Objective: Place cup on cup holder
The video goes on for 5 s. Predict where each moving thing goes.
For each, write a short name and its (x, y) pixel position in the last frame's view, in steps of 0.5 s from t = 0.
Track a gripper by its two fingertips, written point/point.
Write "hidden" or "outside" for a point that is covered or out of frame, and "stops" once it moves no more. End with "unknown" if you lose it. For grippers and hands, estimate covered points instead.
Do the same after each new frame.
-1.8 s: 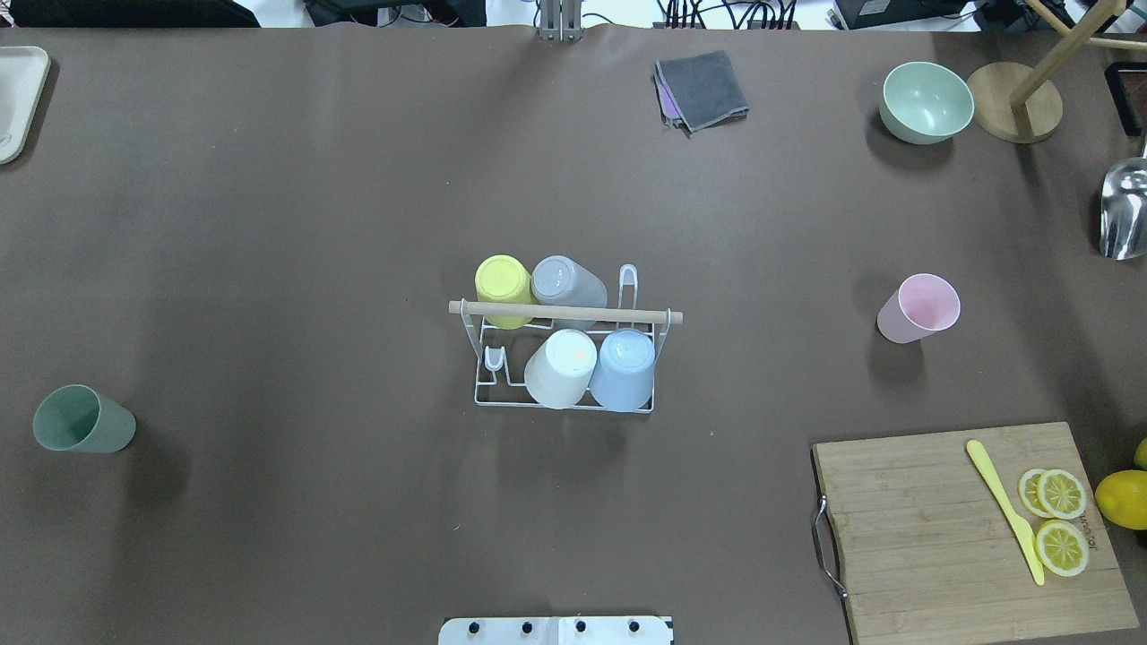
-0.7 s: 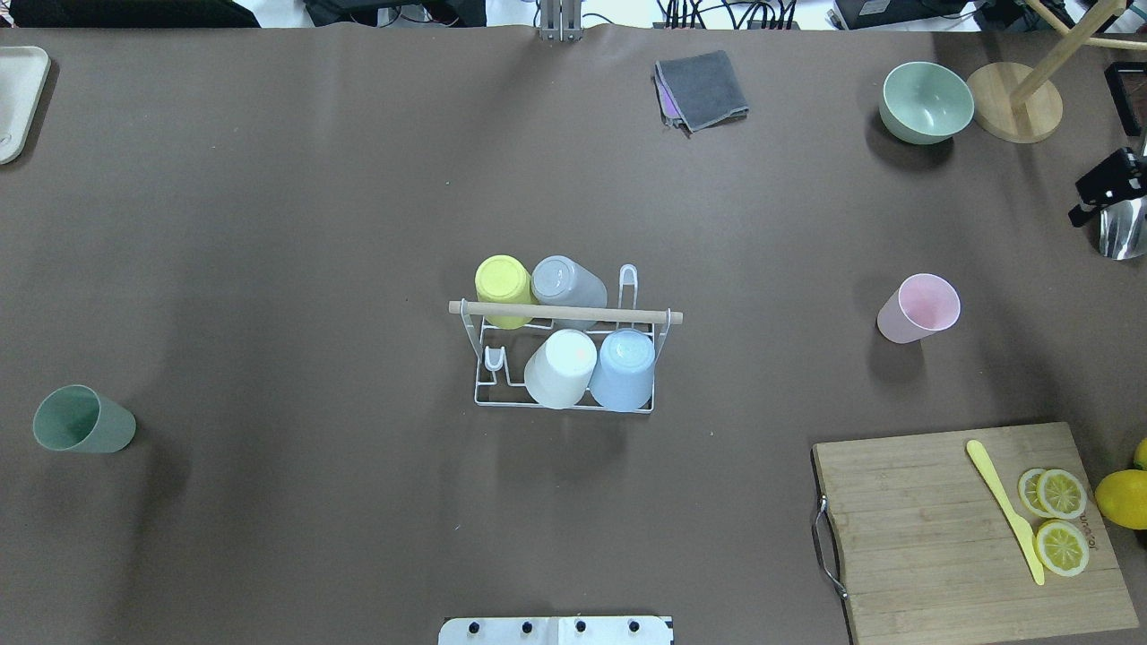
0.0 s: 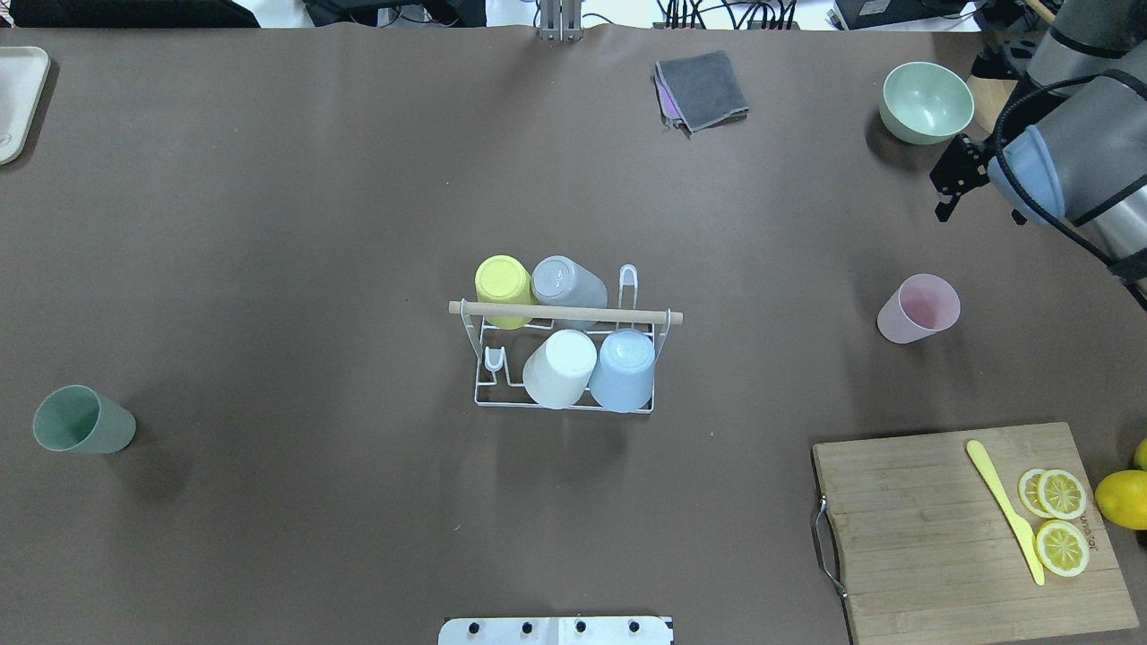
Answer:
green cup: (84, 419) (84, 419) (84, 419) (84, 419) (84, 419) (84, 419) (84, 419) (78, 428) (74, 448) (74, 459) (74, 459)
robot's left gripper: outside outside outside/(10, 162) (22, 250)/(99, 241) (50, 321)/(125, 312) (45, 367)/(120, 360) (44, 394)/(119, 389) (50, 419)/(112, 415) (69, 433)/(112, 429) (96, 431)/(97, 431) (76, 430)/(114, 426)
robot's right gripper: (939, 223)/(1009, 224) (897, 234)/(964, 236) (891, 252)/(955, 253) (893, 271)/(957, 271) (878, 283)/(943, 283) (874, 298)/(938, 299) (878, 303)/(941, 303) (882, 307)/(944, 308) (874, 309)/(935, 311) stops

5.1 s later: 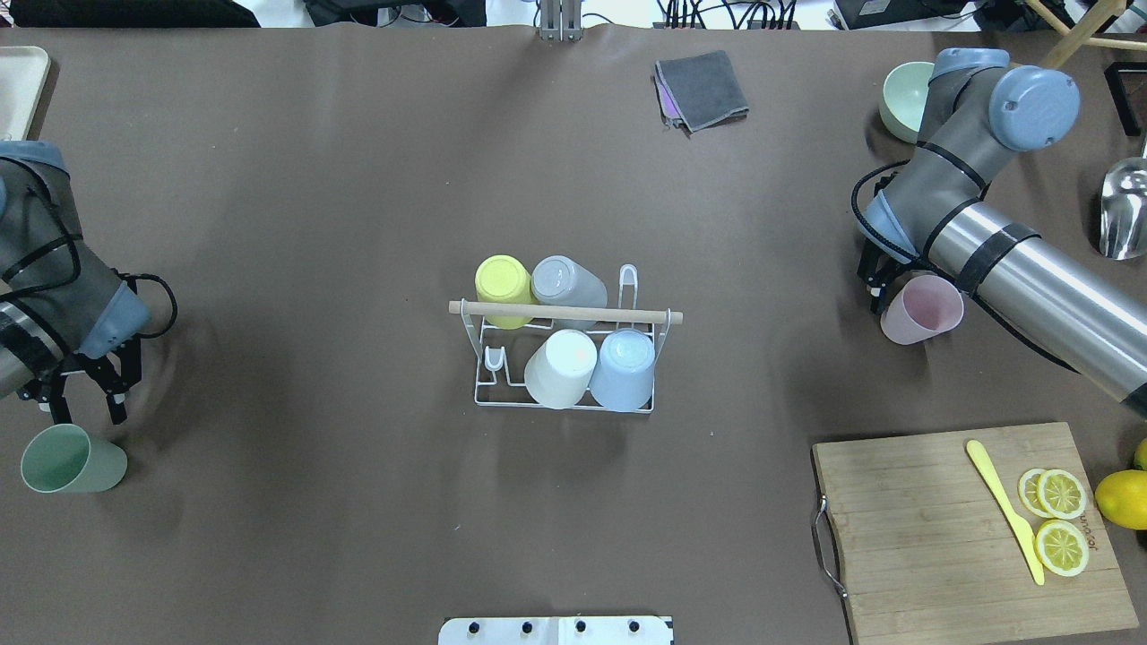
green cup: (74, 459) (74, 459) (74, 459) (76, 463) (78, 467) (70, 419) (53, 318) (50, 220) (97, 131) (143, 42) (235, 8)
pink cup: (921, 310) (920, 309) (910, 298) (890, 248) (870, 198) (852, 171) (850, 157) (840, 150) (804, 162) (769, 174) (710, 198)
robot's left gripper: (71, 429)/(116, 424) (52, 421)/(127, 412) (52, 448)/(129, 441) (40, 477)/(117, 469) (64, 494)/(121, 485) (65, 479)/(121, 469) (52, 383)/(106, 367) (55, 239)/(100, 223) (72, 123)/(115, 110) (138, 11)/outside outside
robot's right gripper: (875, 315)/(934, 318) (879, 321)/(929, 324) (871, 311)/(917, 314) (856, 258)/(895, 259) (835, 202)/(862, 203) (809, 175)/(819, 176) (816, 165)/(798, 157) (843, 159)/(808, 131) (807, 182)/(775, 140) (769, 198)/(740, 151) (710, 219)/(680, 169)

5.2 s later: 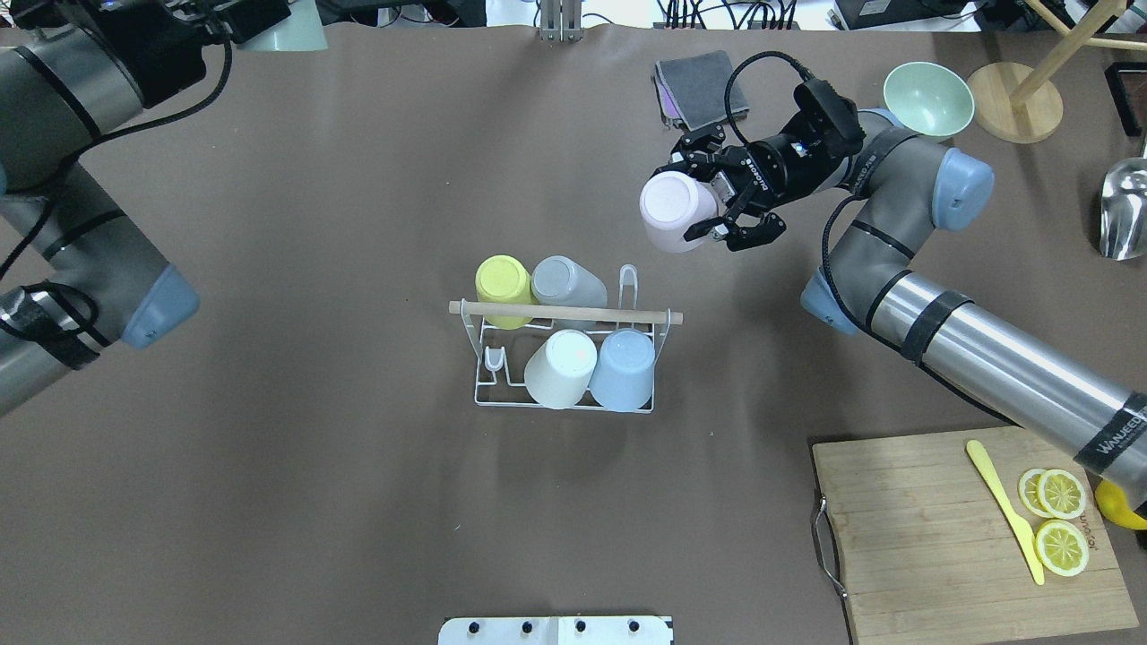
green cup: (283, 4) (394, 104) (462, 223) (477, 280) (479, 318) (482, 335) (491, 369) stops
pink cup: (679, 211) (651, 234) (643, 238) (639, 241) (636, 248) (628, 292) stops
robot's left gripper: outside (393, 63)/(428, 80) (463, 199)/(503, 223) (473, 256)/(515, 282) (469, 285)/(509, 309) (470, 296)/(510, 320) (463, 291)/(514, 322) (446, 262)/(505, 297) (356, 110)/(430, 139) outside/(279, 1) outside
robot's right gripper: (683, 236)/(653, 186) (653, 262)/(623, 211) (649, 267)/(619, 214) (645, 267)/(618, 213) (641, 275)/(613, 222) (645, 283)/(611, 217) (651, 278)/(614, 207) (672, 221)/(630, 159) (683, 131)/(643, 119) (693, 96)/(670, 140) (703, 113)/(708, 179)

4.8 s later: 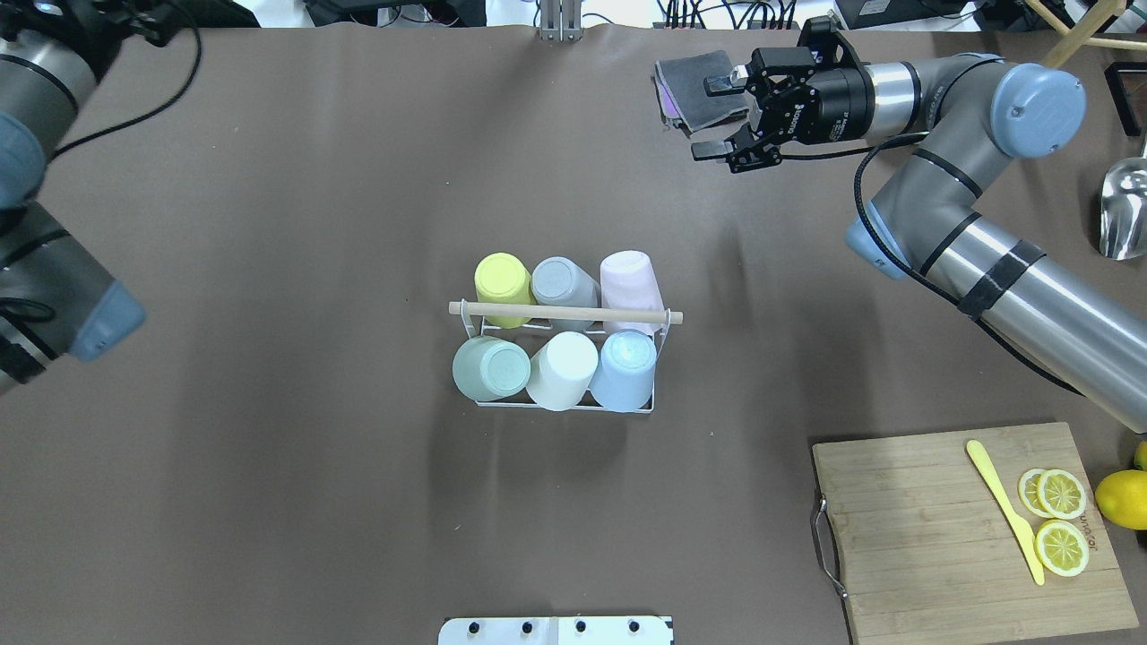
robot's left gripper: outside outside/(38, 20) outside outside outside outside outside outside outside outside outside
robot's right gripper: (700, 99)/(692, 158) (708, 164)/(734, 228) (752, 259)/(806, 295) (868, 277)/(923, 270) (992, 247)/(1046, 233) (1107, 240)/outside outside outside stops

